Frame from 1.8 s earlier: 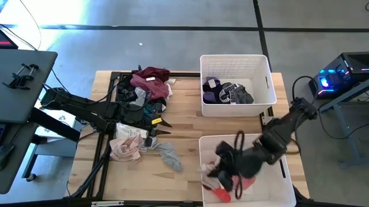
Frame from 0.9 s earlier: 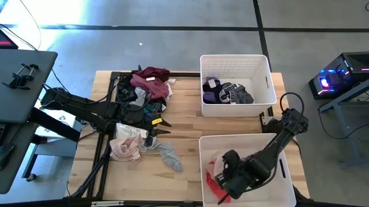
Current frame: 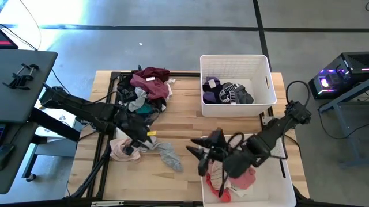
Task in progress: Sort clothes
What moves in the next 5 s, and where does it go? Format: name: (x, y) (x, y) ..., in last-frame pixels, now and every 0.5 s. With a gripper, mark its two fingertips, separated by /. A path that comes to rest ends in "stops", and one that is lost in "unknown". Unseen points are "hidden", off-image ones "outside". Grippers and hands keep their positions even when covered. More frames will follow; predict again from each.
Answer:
gray sock: (166, 154) (167, 154) (169, 155) (170, 151) (169, 134) (166, 133) (165, 133) (206, 92) (215, 87) (224, 82) (230, 79)
robot's left gripper: (152, 144)/(149, 148) (156, 146)/(154, 150) (161, 144)/(159, 150) (166, 146)/(166, 146) (168, 132)/(167, 132) (165, 130)/(165, 130) (166, 128)/(165, 133) (164, 127)/(163, 135) (163, 113)/(164, 119) (164, 107)/(166, 112) (141, 132)/(143, 137)
robot's right gripper: (187, 145)/(190, 139) (180, 134)/(183, 128) (186, 133)/(189, 128) (191, 126)/(195, 121) (176, 130)/(180, 124) (164, 135)/(168, 126) (163, 132)/(164, 131) (211, 89)/(211, 88) (234, 71)/(234, 70) (230, 74)/(235, 71) (203, 86)/(205, 80)

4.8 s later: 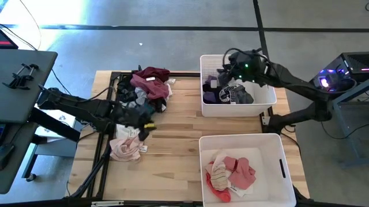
light pink garment: (126, 148) (137, 148) (147, 148) (157, 148) (162, 139) (166, 130) (171, 121) (169, 121) (169, 121) (186, 136) (214, 170)
robot's left gripper: (154, 123)/(156, 128) (135, 145)/(135, 151) (134, 148)/(134, 149) (154, 144)/(153, 145) (163, 128)/(163, 128) (165, 120)/(165, 120) (166, 116)/(166, 116) (166, 115)/(166, 115) (167, 115)/(167, 115) (167, 115)/(167, 120) (166, 116)/(167, 122)
robot's right gripper: (217, 70)/(222, 67) (189, 107)/(191, 102) (179, 139)/(181, 134) (186, 140)/(189, 134) (185, 131)/(188, 125) (186, 128)/(191, 117) (184, 125)/(189, 114) (181, 128)/(184, 116) (175, 125)/(176, 122) (192, 129)/(192, 128) (240, 171)/(240, 171)

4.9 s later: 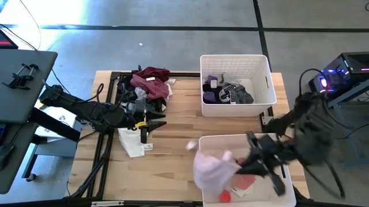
light pink garment: (214, 171) (217, 167) (238, 175) (239, 178) (239, 179) (240, 178) (240, 177) stops
white garment: (133, 136) (133, 136) (133, 136) (133, 136) (133, 136) (133, 136) (133, 136) (134, 136) (149, 140) (161, 135) (165, 131)
robot's left gripper: (166, 116)/(167, 122) (166, 116)/(167, 122) (166, 117)/(167, 122) (166, 117)/(167, 122) (162, 121)/(163, 126) (154, 125)/(156, 129) (134, 139)/(138, 141) (133, 138)/(135, 140) (150, 141)/(150, 141) (162, 129)/(162, 129) (166, 125)/(166, 125)
robot's right gripper: (235, 172)/(235, 172) (244, 148)/(244, 148) (279, 168)/(279, 168) (262, 161)/(262, 160) (234, 166)/(238, 161) (216, 143)/(219, 137) (202, 139)/(204, 132) (197, 129)/(199, 121) (197, 132)/(199, 123) (187, 135)/(190, 123) (167, 138)/(169, 126)

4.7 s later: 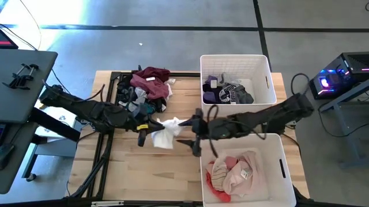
white garment: (166, 132) (164, 130) (186, 111) (218, 84) (240, 74) (234, 86) stops
light gray sock: (138, 99) (138, 99) (138, 99) (138, 99) (138, 99) (138, 99) (138, 99) (138, 99) (138, 99) (140, 101) (149, 108)
robot's left gripper: (165, 127)/(165, 127) (166, 124)/(166, 124) (165, 122)/(165, 126) (164, 122)/(165, 127) (163, 123)/(164, 128) (160, 122)/(162, 126) (139, 102)/(143, 104) (136, 96)/(141, 99) (142, 96)/(144, 99) (140, 98)/(140, 98) (148, 106)/(148, 106)
robot's right gripper: (177, 140)/(178, 126) (164, 135)/(165, 130) (188, 108)/(188, 107) (233, 68)/(233, 67) (241, 70)/(243, 69) (232, 83)/(239, 79) (206, 95)/(211, 90) (188, 124)/(191, 117) (189, 127)/(192, 119) (190, 127)/(193, 119) (190, 121)/(193, 113)

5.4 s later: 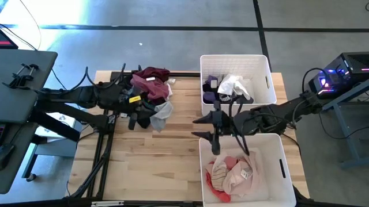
light gray sock: (161, 116) (170, 123) (169, 127) (181, 128) (199, 121) (215, 109) (232, 98) (242, 89) (245, 98) (246, 98) hidden
robot's left gripper: (159, 113)/(159, 113) (168, 122)/(168, 122) (171, 123)/(171, 123) (169, 121)/(169, 123) (163, 120)/(164, 123) (162, 120)/(163, 124) (162, 121)/(163, 124) (161, 122)/(162, 126) (161, 122)/(161, 126) (157, 123)/(158, 127) (154, 125)/(155, 129)
robot's right gripper: (191, 132)/(192, 122) (178, 123)/(179, 112) (170, 134)/(170, 123) (176, 125)/(176, 124) (217, 142)/(217, 142) (250, 160)/(251, 160) (237, 101)/(237, 100) (248, 87)/(249, 87) (245, 93)/(253, 91) (240, 88)/(247, 85) (221, 103)/(225, 97)

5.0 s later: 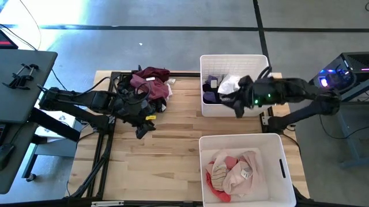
teal and black garment: (144, 113) (144, 113) (144, 113) (144, 113) (144, 113) (144, 113) (144, 113) (144, 112) (150, 114) (159, 118) (167, 121)
robot's left gripper: (154, 125)/(155, 129) (135, 130)/(137, 133) (136, 137)/(137, 140) (134, 122)/(138, 126) (134, 116)/(140, 121) (143, 117)/(147, 123) (147, 124)/(149, 130) (143, 119)/(148, 124) (147, 122)/(147, 122) (154, 104)/(154, 104) (162, 104)/(162, 104)
robot's right gripper: (221, 103)/(225, 97) (191, 139)/(194, 131) (183, 139)/(186, 131) (181, 131)/(184, 123) (178, 116)/(182, 112) (179, 119)/(183, 115) (175, 125)/(181, 121) (173, 125)/(178, 120) (174, 130)/(179, 125) (174, 134)/(178, 127) (171, 120)/(175, 112)

